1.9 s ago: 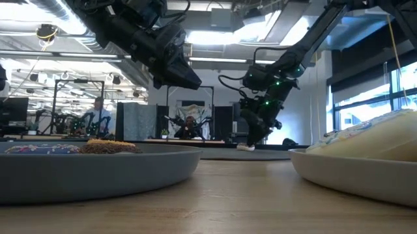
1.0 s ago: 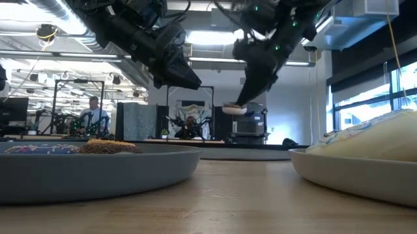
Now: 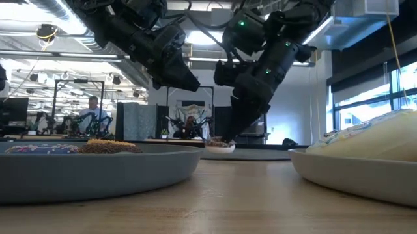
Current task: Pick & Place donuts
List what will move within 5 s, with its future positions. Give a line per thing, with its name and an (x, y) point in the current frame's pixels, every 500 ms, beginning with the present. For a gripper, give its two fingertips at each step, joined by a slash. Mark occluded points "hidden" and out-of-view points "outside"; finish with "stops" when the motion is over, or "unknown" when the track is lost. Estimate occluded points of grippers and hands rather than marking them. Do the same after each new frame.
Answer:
robot's left gripper: (198, 90)/(199, 87) (198, 89)/(200, 86) (221, 104)/(222, 103) (222, 135)/(223, 134) (217, 145)/(218, 145) stops
robot's right gripper: (224, 142)/(224, 142) (224, 139)/(226, 139) (264, 111)/(264, 112) (281, 119)/(281, 121) (276, 116)/(277, 118) stops

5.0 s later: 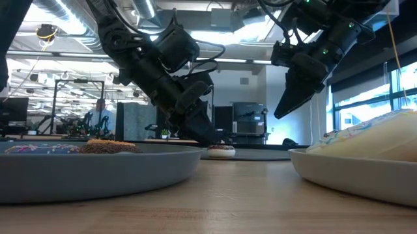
chocolate-frosted white donut with sprinkles: (222, 151) (222, 151) (223, 151) (225, 151) (212, 131) (186, 116) (143, 105) (114, 102) (101, 114) (96, 124) (93, 129)
robot's left gripper: (216, 147)/(220, 145) (216, 147)/(220, 144) (219, 156)/(223, 154) (226, 151)/(226, 151) (224, 124)/(225, 124) (196, 118)/(196, 117) (141, 116)/(139, 115) (132, 98)/(130, 97) (108, 124)/(106, 123) (106, 130)/(104, 128) (107, 129)/(104, 127)
robot's right gripper: (276, 116)/(276, 118) (275, 116)/(276, 117) (273, 114)/(274, 116) (274, 115)/(274, 116) (274, 115)/(275, 117) (276, 116)/(276, 118) (272, 114)/(274, 116) (270, 113)/(273, 115) (265, 108)/(268, 111) stops

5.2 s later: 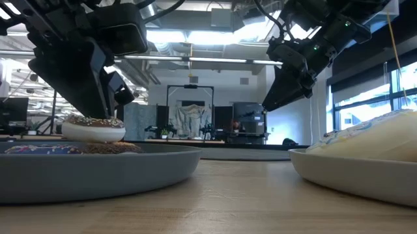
robot's left gripper: (108, 130)/(104, 126) (108, 129)/(96, 118) (144, 68)/(134, 53) (169, 57)/(166, 49) (142, 69)/(139, 61) (123, 68)/(120, 60) (119, 69)/(116, 61) stops
robot's right gripper: (264, 107)/(267, 110) (264, 107)/(267, 110) (264, 106)/(266, 108) (300, 90)/(299, 94) (327, 71)/(323, 77) (336, 65)/(331, 71) (335, 73)/(332, 78) (331, 63)/(326, 69) (329, 56)/(323, 61) stops

